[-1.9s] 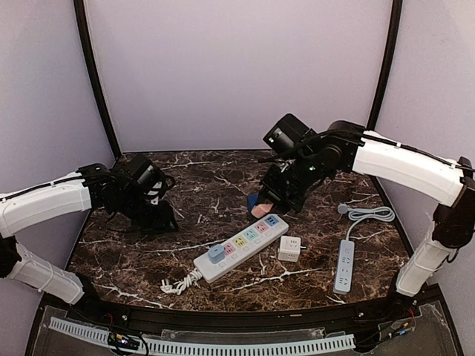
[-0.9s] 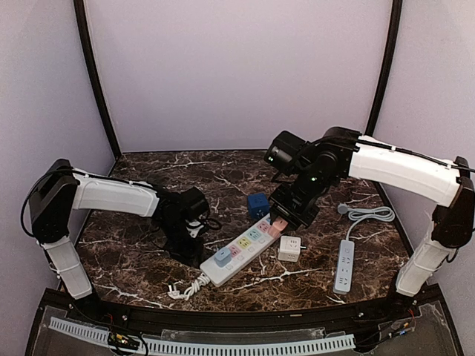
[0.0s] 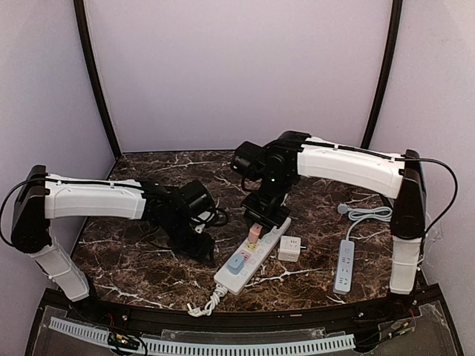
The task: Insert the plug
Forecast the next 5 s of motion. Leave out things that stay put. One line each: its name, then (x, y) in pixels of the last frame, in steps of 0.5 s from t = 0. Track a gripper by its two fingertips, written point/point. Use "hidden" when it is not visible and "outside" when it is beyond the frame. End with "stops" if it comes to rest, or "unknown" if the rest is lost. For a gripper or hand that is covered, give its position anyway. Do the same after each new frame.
pink plug adapter: (255, 233) (250, 240) (247, 244) (247, 246) (246, 248) (246, 248) (245, 249) (243, 252) stops
robot's left gripper: (196, 256)/(212, 263) (170, 236)/(198, 247) (159, 228)/(186, 239) (156, 228)/(184, 238) (155, 230)/(183, 240) (154, 231)/(182, 241) (153, 233)/(181, 242) (151, 234)/(179, 244) (149, 233)/(176, 243) (149, 234)/(176, 245) (147, 236)/(173, 246)
robot's right gripper: (252, 232)/(260, 237) (245, 241)/(253, 245) (245, 244)/(253, 248) (245, 246)/(253, 249) (244, 249)/(252, 252) (243, 249)/(251, 252) (243, 250)/(251, 253) (240, 253)/(248, 256) (240, 254)/(248, 257) (240, 255)/(248, 259) (241, 257)/(249, 261)

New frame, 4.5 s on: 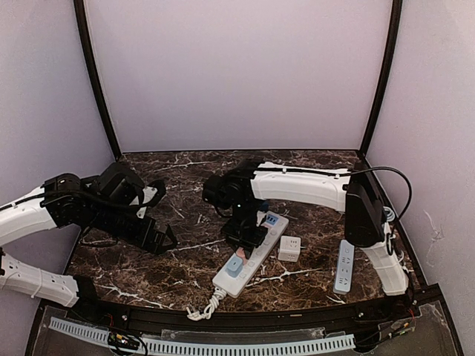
robot's left gripper: (149, 234)/(176, 244) (147, 236)/(173, 246) (145, 236)/(171, 246) (143, 237)/(170, 246) (141, 235)/(167, 243) (139, 232)/(165, 241) (142, 212)/(170, 221) (171, 197)/(200, 205) (196, 193)/(226, 198) (214, 192)/(244, 195) (220, 185)/(248, 189)
robot's right gripper: (240, 255)/(248, 259) (241, 257)/(248, 261) (242, 259)/(249, 262) (242, 260)/(249, 264) (240, 258)/(248, 262) (220, 238)/(252, 249) (236, 204)/(272, 212) (270, 219)/(299, 205) (274, 227)/(290, 201) (292, 252)/(298, 224) (294, 255)/(297, 229)

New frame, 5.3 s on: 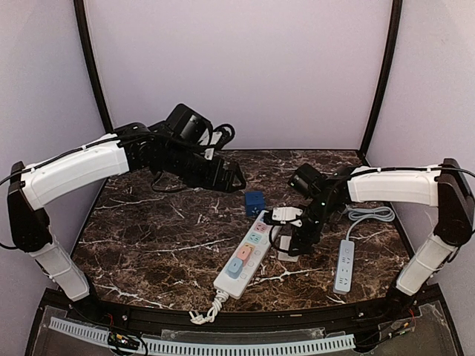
white cube socket adapter: (289, 248) (289, 248) (289, 248) (288, 243) (286, 232) (283, 212) (283, 203) (286, 194) (281, 200) (273, 199) (272, 199)
robot's left gripper: (217, 183)/(245, 186) (213, 187)/(241, 190) (211, 189)/(239, 193) (211, 188)/(239, 191) (206, 178)/(233, 184) (199, 165)/(219, 179) (206, 158)/(210, 192) (235, 163)/(226, 203) (261, 175)/(247, 211) (273, 179)/(259, 211) (276, 185)/(262, 212)
robot's right gripper: (290, 254)/(293, 230) (289, 254)/(292, 231) (292, 259)/(294, 240) (291, 256)/(292, 241) (289, 243)/(291, 227) (283, 212)/(284, 204) (293, 204)/(283, 206) (300, 194)/(286, 200) (295, 201)/(280, 207) (283, 201)/(269, 208) (281, 201)/(268, 209)

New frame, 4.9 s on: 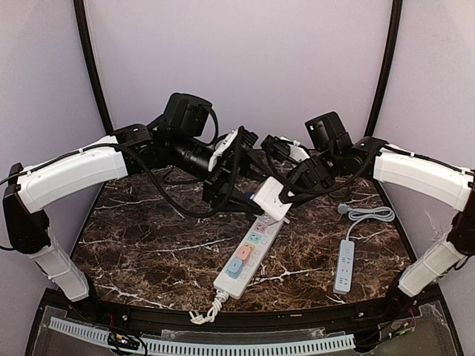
white cube socket adapter: (272, 199) (271, 199) (268, 202) (268, 204) (266, 205) (254, 209) (252, 190) (253, 175) (252, 190) (252, 188) (244, 200)
robot's left gripper: (276, 185)/(262, 212) (279, 187)/(264, 216) (281, 194)/(265, 224) (278, 195)/(264, 222) (277, 196)/(263, 222) (258, 201)/(248, 227) (253, 182)/(256, 201) (246, 167)/(262, 173) (245, 192)/(264, 192) (246, 189)/(265, 188) (235, 200)/(254, 200)
robot's right gripper: (281, 201)/(268, 209) (280, 201)/(267, 210) (279, 202)/(266, 210) (278, 204)/(265, 212) (282, 200)/(263, 213) (283, 172)/(282, 178) (292, 162)/(313, 160) (309, 149)/(336, 148) (303, 145)/(330, 146) (314, 136)/(342, 135) (321, 155)/(349, 153)

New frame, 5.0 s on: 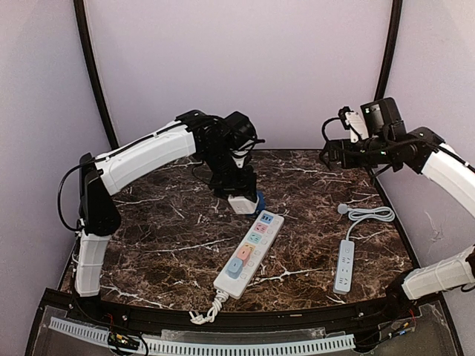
white cube socket adapter: (243, 201) (251, 218) (251, 222) (249, 228) stops
robot's left gripper: (236, 201)/(255, 201) (244, 217)/(262, 219) (244, 222)/(262, 224) (242, 227)/(261, 230) (242, 229)/(260, 231) (242, 228)/(261, 231) (244, 227)/(262, 229) (243, 226)/(261, 229) (244, 227)/(262, 231) stops
robot's right gripper: (321, 156)/(349, 154) (323, 167)/(350, 163) (325, 172)/(352, 167) (326, 173)/(353, 168) (328, 174)/(355, 169) (328, 175)/(356, 170) (328, 175)/(356, 171) (328, 175)/(356, 171) (328, 178)/(356, 173) stops

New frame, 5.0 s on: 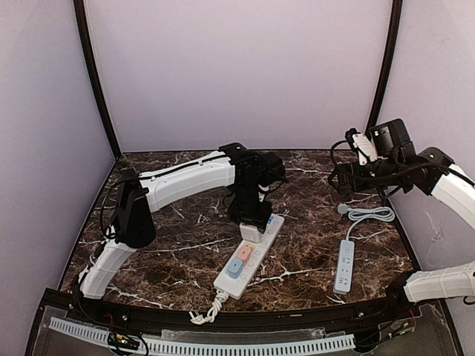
pink plug adapter: (244, 254) (244, 254) (244, 254) (244, 254) (245, 255) (246, 255) (246, 255) (227, 251) (197, 242) (178, 236) (175, 236)
white power strip with colored sockets: (249, 254) (249, 254) (249, 254) (249, 254) (250, 254) (251, 254) (251, 254) (232, 251) (203, 242) (185, 236) (181, 236)
light blue plug adapter: (235, 268) (235, 268) (235, 268) (235, 268) (235, 268) (236, 268) (236, 268) (218, 264) (190, 255) (173, 249) (171, 249)
white cube socket adapter: (252, 231) (253, 232) (253, 232) (254, 233) (254, 234) (255, 236) (255, 236) (235, 232) (204, 223) (184, 217) (180, 216)
robot's left gripper: (245, 228)/(263, 233) (246, 229)/(264, 235) (246, 229)/(264, 235) (247, 230)/(264, 236) (247, 230)/(264, 238) (249, 234)/(266, 241) (247, 232)/(263, 240) (226, 229)/(242, 236) (194, 221)/(210, 227) (175, 217)/(191, 221) (166, 216)/(190, 222)
robot's right gripper: (330, 179)/(357, 174) (330, 181)/(357, 176) (330, 182)/(358, 176) (330, 182)/(358, 176) (331, 182)/(358, 177) (331, 184)/(359, 178) (331, 181)/(359, 175) (335, 179)/(363, 177) (339, 180)/(368, 181) (339, 185)/(367, 187) (340, 197)/(369, 201)

